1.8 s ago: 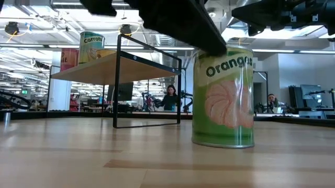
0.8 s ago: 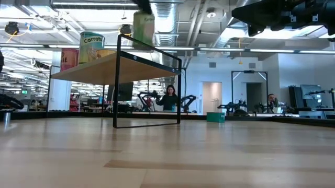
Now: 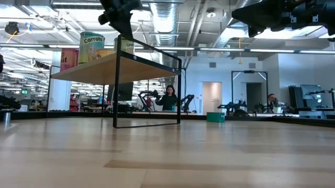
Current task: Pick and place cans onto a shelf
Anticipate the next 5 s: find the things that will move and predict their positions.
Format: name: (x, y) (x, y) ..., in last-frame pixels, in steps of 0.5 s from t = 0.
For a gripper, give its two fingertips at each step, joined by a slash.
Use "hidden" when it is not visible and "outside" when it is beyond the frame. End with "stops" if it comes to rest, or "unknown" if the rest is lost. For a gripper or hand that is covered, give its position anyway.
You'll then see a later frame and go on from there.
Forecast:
short teal can: (216, 117) (216, 117) (216, 117) (216, 117) (216, 117) (216, 117) (215, 115) (214, 106) (191, 54) hidden hidden
robot's left gripper: (132, 40)/(132, 40) (131, 42)/(131, 42) (131, 40)/(133, 39) (124, 10)/(124, 7) outside outside outside (79, 4)/(79, 3) (75, 16)/(75, 15) (76, 26)/(76, 26) (77, 28)/(77, 27)
robot's right gripper: (233, 13)/(233, 13) (233, 12)/(233, 12) (233, 12)/(233, 13) (228, 33)/(228, 34) (224, 78)/(224, 78) (214, 102)/(217, 102) (211, 119)/(213, 117) (211, 109)/(211, 108) (189, 52)/(189, 52) (147, 42)/(147, 42) (138, 58)/(138, 58)

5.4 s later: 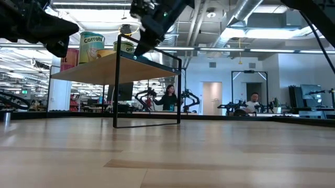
robot's left gripper: (77, 28)/(77, 28) (77, 29)/(77, 28) (76, 30)/(75, 29) (74, 25)/(73, 24) (80, 22)/(80, 22) (85, 35)/(85, 35) (84, 38)/(84, 38) (91, 47)/(91, 47) stops
robot's right gripper: (135, 58)/(136, 58) (133, 56)/(134, 57) (146, 21)/(146, 21) (170, 18)/(170, 18) (218, 12)/(218, 12) (260, 21)/(259, 21) (263, 35)/(263, 35) (261, 48)/(261, 48) (260, 51)/(260, 52) stops

